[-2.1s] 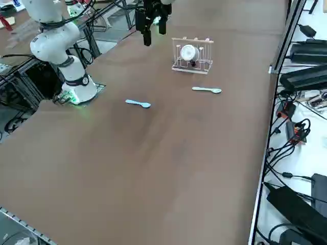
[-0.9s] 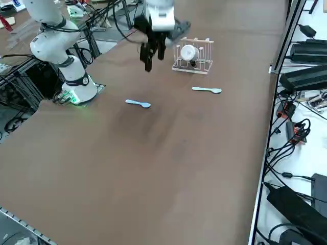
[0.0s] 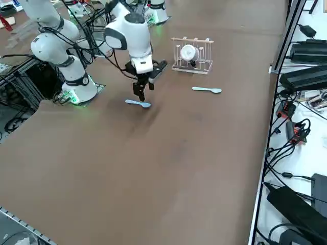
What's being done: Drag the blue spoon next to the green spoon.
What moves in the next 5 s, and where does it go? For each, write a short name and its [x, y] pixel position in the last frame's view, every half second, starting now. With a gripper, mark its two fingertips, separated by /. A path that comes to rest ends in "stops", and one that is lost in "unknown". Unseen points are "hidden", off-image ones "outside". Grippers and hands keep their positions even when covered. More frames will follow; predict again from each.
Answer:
blue spoon: [138, 104] [138, 104] [138, 104] [138, 104] [138, 104] [138, 104] [139, 104] [142, 102] [152, 94] [162, 86] [180, 86]
gripper: [142, 101]/[152, 90] [142, 107]/[150, 96] [139, 108]/[147, 98] [135, 109]/[144, 99] [136, 109]/[141, 102] [137, 107]/[140, 104] [138, 107]/[140, 104] [141, 105]/[143, 103] [147, 102]/[148, 100] [161, 89]/[162, 87] [182, 86]/[183, 84]

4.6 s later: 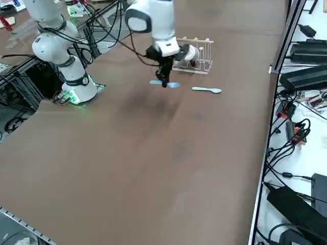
blue spoon: [165, 84] [185, 87] [197, 92] [201, 97] [203, 99] stops
gripper: [165, 86]/[167, 84] [187, 87]/[188, 86] [199, 95]/[200, 93] [201, 99]/[202, 97] [204, 100]/[205, 98] [203, 103]/[204, 100] [205, 104]/[208, 96] [214, 90]/[218, 77] [206, 58]/[212, 46] [181, 39]/[191, 28] [165, 44]/[176, 32]

